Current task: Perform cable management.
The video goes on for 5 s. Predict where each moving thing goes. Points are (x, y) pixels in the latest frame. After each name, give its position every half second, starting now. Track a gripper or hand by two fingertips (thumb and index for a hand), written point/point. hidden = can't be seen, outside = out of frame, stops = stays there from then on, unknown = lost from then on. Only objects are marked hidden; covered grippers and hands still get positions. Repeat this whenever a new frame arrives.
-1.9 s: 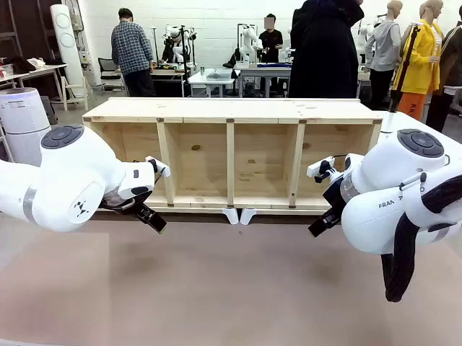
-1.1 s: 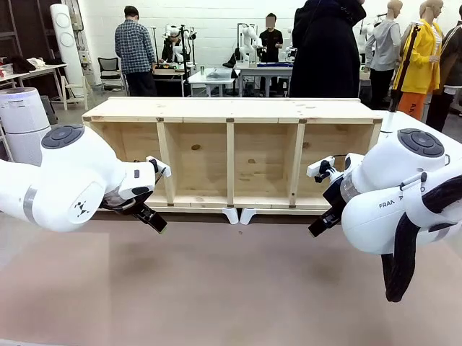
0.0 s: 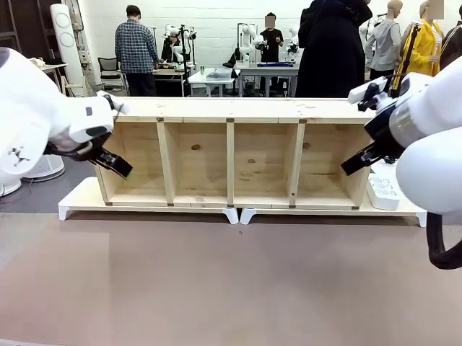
black power cord: hidden (410, 150) (410, 150) (410, 150) (410, 150) (411, 147) (403, 143) (328, 127) (316, 130) hidden hidden
human hand on the left: outside outside outside outside (391, 157)/(385, 162) (393, 134)/(390, 139) outside (182, 74)/(180, 83) (197, 84)/(195, 91) outside outside
human hand on the right: outside outside outside outside outside outside outside outside (305, 97)/(307, 102) (288, 90)/(290, 95) (264, 90)/(266, 94)
robot's left gripper: (127, 175)/(99, 161) (102, 142)/(68, 129) (80, 138)/(43, 123) (77, 139)/(38, 125) stops
robot's right gripper: (375, 154)/(345, 170) (413, 135)/(376, 150) (451, 137)/(409, 150) stops

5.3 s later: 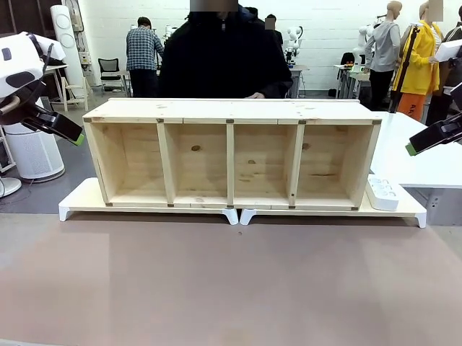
black power cord: hidden hidden hidden hidden hidden (195, 215) (196, 217) (192, 226) (187, 238) (183, 248) (182, 252)

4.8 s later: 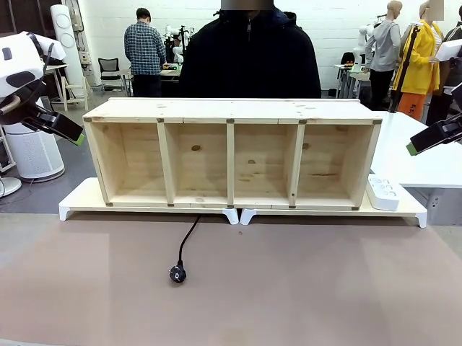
robot's right gripper: (453, 137)/(412, 149) (453, 137)/(412, 149) (424, 134)/(386, 149) (306, 152)/(277, 171) (264, 187)/(231, 199) (242, 200)/(207, 202) (220, 228)/(185, 234) (195, 242)/(160, 246) (196, 240)/(163, 242) (198, 249)/(165, 251) (201, 254)/(168, 256)

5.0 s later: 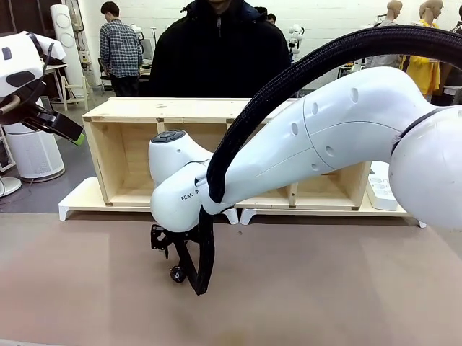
robot's right gripper: (201, 254)/(168, 256) (200, 256)/(167, 258) (201, 256)/(168, 258) (201, 256)/(168, 258) (200, 257)/(166, 260) (199, 261)/(165, 265) (198, 263)/(164, 267) (192, 267)/(173, 269) stops

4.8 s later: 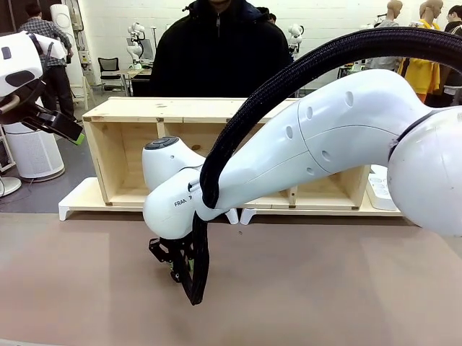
black power cord: (183, 252) (183, 252) (184, 252) (188, 252) (188, 252) (188, 252) (191, 247) (200, 244) (217, 249) (228, 252) (229, 249)
robot's right gripper: (190, 268)/(175, 269) (190, 268)/(175, 269) (187, 269)/(183, 269) (189, 268)/(183, 269) (188, 269)/(184, 269) (189, 268)/(183, 269) (189, 261)/(183, 262) (205, 253)/(199, 253) (232, 262)/(225, 261) (248, 268)/(241, 267) (250, 267)/(243, 266)

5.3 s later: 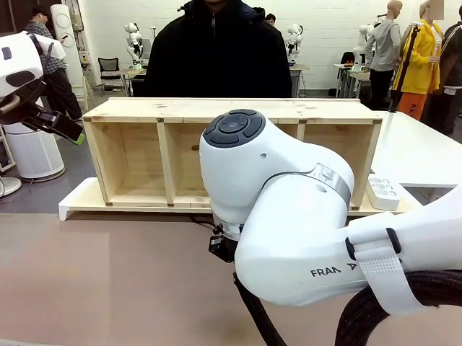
black power cord: (227, 247) (257, 247) (285, 237) (312, 217) (330, 207) (334, 198) (333, 198) (336, 190) (340, 181) (342, 174) (343, 174)
robot's right gripper: (252, 268)/(245, 268) (302, 276)/(294, 275) (349, 248)/(340, 246) (390, 217)/(381, 214) (413, 198)/(405, 196) (417, 171)/(409, 169) (415, 168)/(408, 166) (419, 167)/(412, 165) (443, 153)/(435, 151) (449, 139)/(441, 137) (434, 126)/(427, 125)

